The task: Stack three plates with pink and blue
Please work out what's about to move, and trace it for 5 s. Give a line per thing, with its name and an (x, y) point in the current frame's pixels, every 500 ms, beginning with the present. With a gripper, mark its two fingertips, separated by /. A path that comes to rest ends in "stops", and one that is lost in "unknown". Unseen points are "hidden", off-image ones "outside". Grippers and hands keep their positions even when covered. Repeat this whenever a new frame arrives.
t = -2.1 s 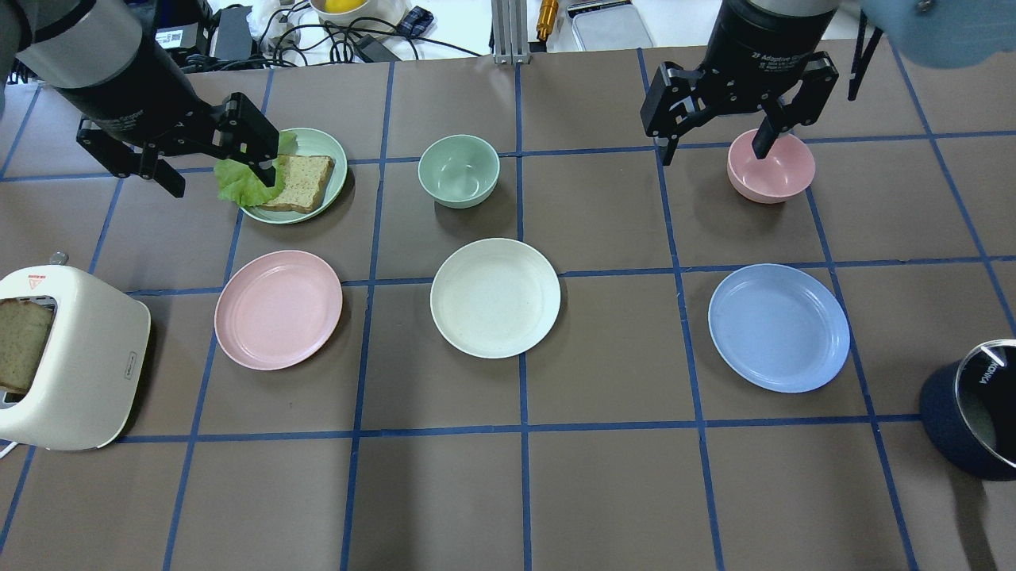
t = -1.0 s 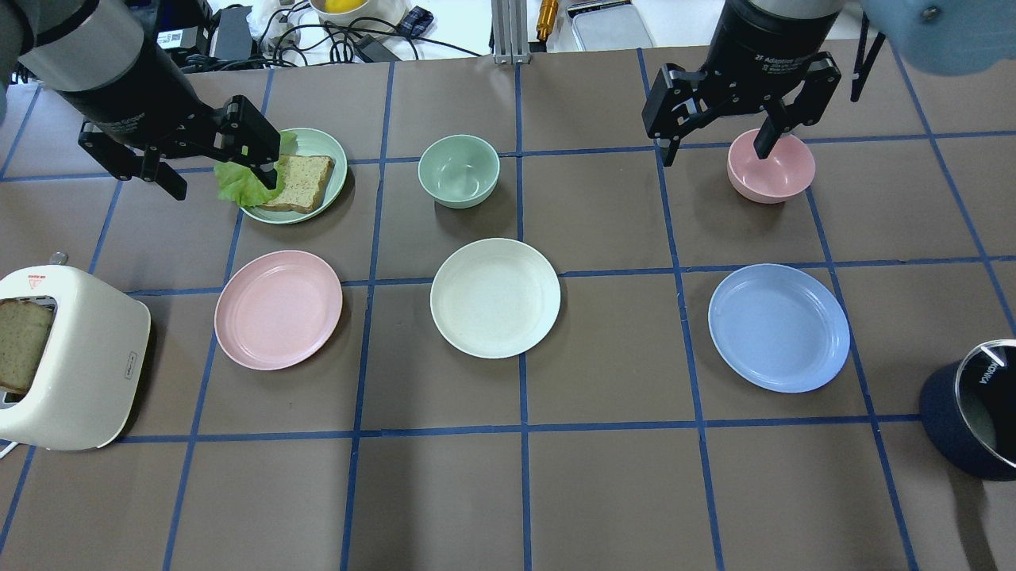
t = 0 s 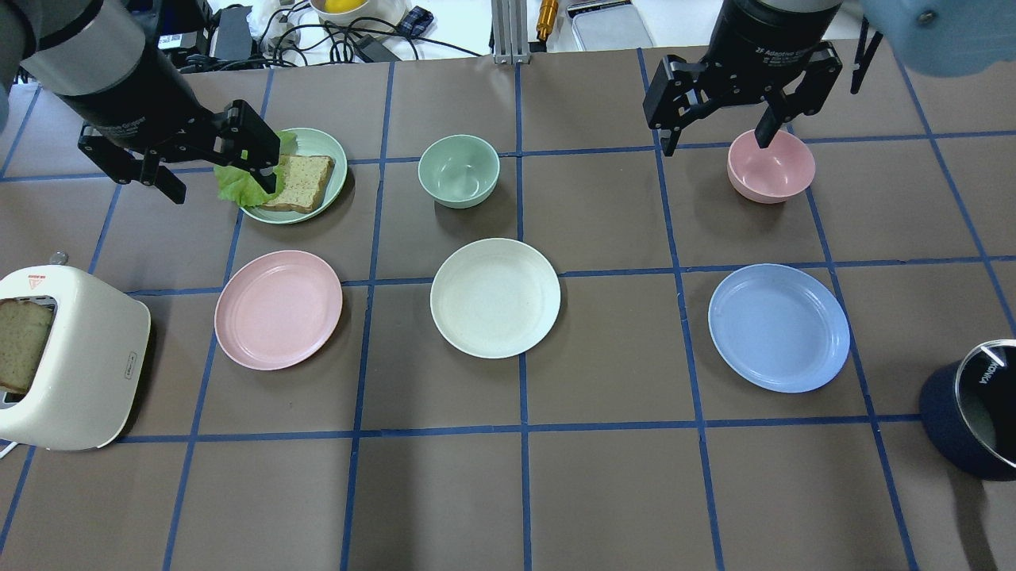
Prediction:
pink plate: (278, 309) (278, 309) (278, 309) (278, 309) (278, 309) (278, 309) (278, 309) (280, 308) (298, 298) (315, 287) (357, 269)
robot's left gripper: (186, 196)/(270, 186) (190, 198)/(273, 188) (179, 205)/(261, 193) (219, 244)/(290, 233) (286, 293)/(346, 286) (303, 305)/(358, 300) (317, 308)/(360, 304) (337, 305)/(343, 305) (337, 293)/(341, 293) (360, 272)/(363, 272) (418, 254)/(421, 254)
robot's right gripper: (669, 149)/(755, 142) (669, 148)/(755, 141) (669, 148)/(755, 141) (669, 151)/(754, 144) (669, 150)/(755, 143) (671, 148)/(758, 141) (680, 152)/(764, 136) (689, 156)/(769, 138) (706, 175)/(785, 157) (755, 189)/(830, 173) (786, 230)/(853, 214)

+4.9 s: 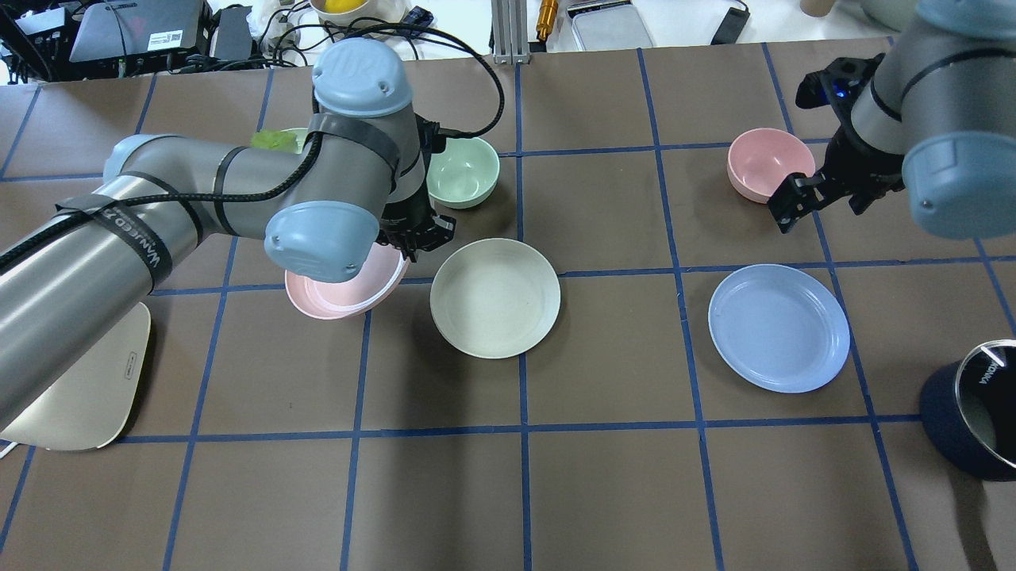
pink plate: (348, 270) (421, 269) (471, 280) (480, 291) (481, 295) (486, 291) stops
blue plate: (778, 327) (778, 327) (778, 327) (778, 327) (778, 327) (778, 327) (778, 327) (778, 326) (780, 324) (781, 322) (781, 306)
robot's left gripper: (410, 254)/(413, 255) (490, 259)/(493, 259) (536, 275)/(539, 276) (546, 290)/(548, 290) (541, 291)/(544, 291) (547, 285)/(550, 286) (544, 285)/(556, 287) (519, 258)/(574, 263) (431, 205)/(498, 214) (292, 172)/(372, 173) (221, 175)/(307, 173)
robot's right gripper: (783, 223)/(851, 207) (801, 273)/(864, 258) (821, 291)/(879, 277) (819, 299)/(868, 286) (826, 304)/(865, 294) (826, 312)/(859, 305) (824, 314)/(858, 306) (825, 313)/(855, 307) (832, 310)/(844, 308) (837, 297)/(843, 296) (841, 287)/(845, 286)

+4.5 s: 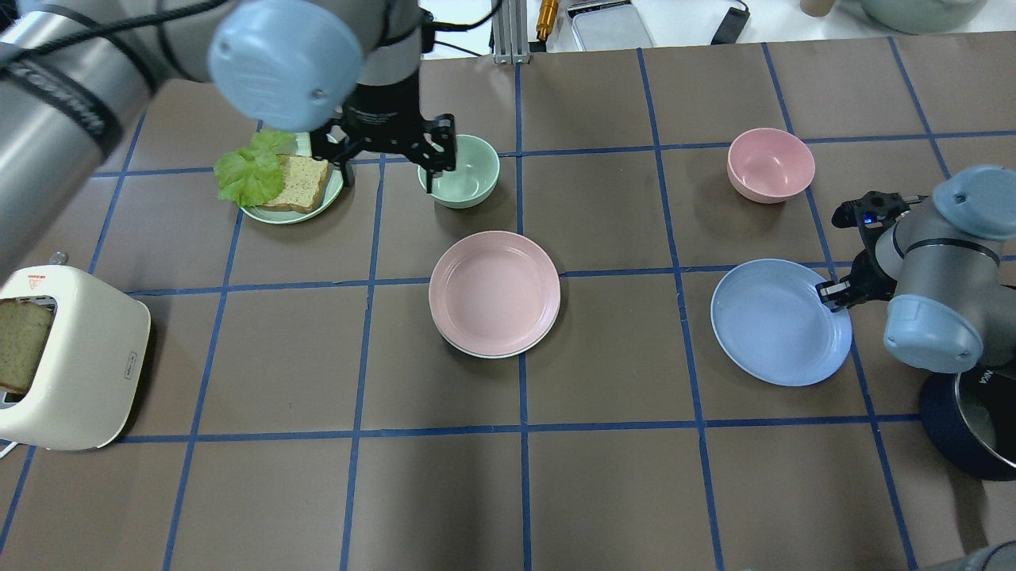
blue plate: (781, 322) (781, 305) (781, 289) (771, 270) (733, 256) (670, 248) (607, 241) (560, 253) (534, 258) (514, 261) (498, 267)
robot's left gripper: (285, 172)/(366, 172) (219, 175)/(305, 173) (216, 160)/(299, 158) (215, 177)/(299, 174) stops
robot's right gripper: (837, 297)/(843, 296) (841, 286)/(845, 285) (847, 267)/(850, 266) (837, 250)/(840, 249) (799, 233)/(802, 232) (736, 231)/(739, 231) (673, 237)/(676, 237) (624, 251)/(627, 252) (588, 256)/(591, 257) (556, 261)/(559, 261) (548, 265)/(551, 266)

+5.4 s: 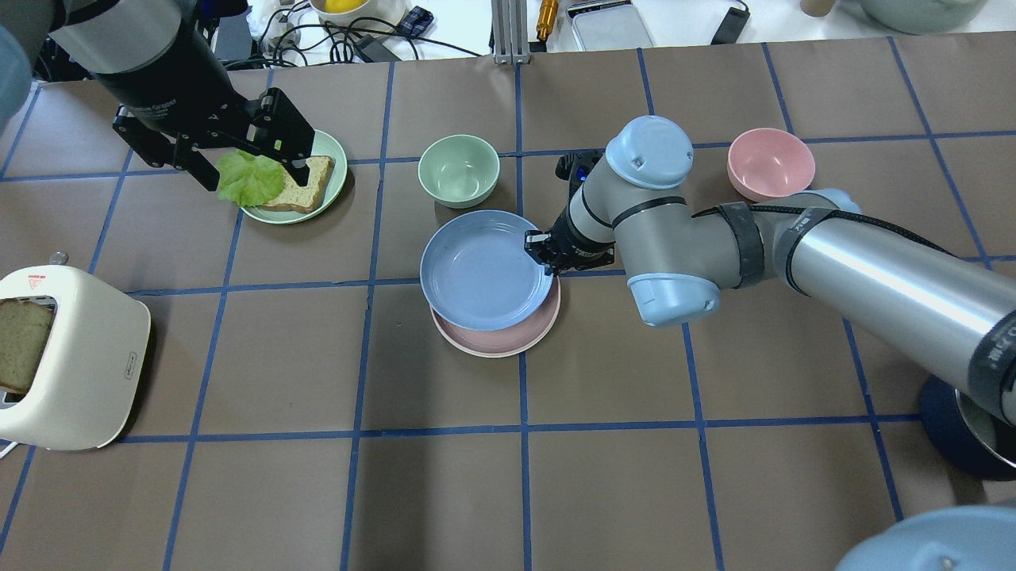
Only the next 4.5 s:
blue plate: (486, 271) (488, 280) (492, 292) stops
robot's right gripper: (549, 268)/(552, 269) (551, 281)/(554, 281) (538, 264)/(563, 268) (527, 218)/(577, 226) (560, 155)/(613, 157) (610, 103)/(664, 94) (650, 99)/(706, 86) (680, 120)/(744, 107) (691, 132)/(767, 123) (691, 130)/(778, 123)

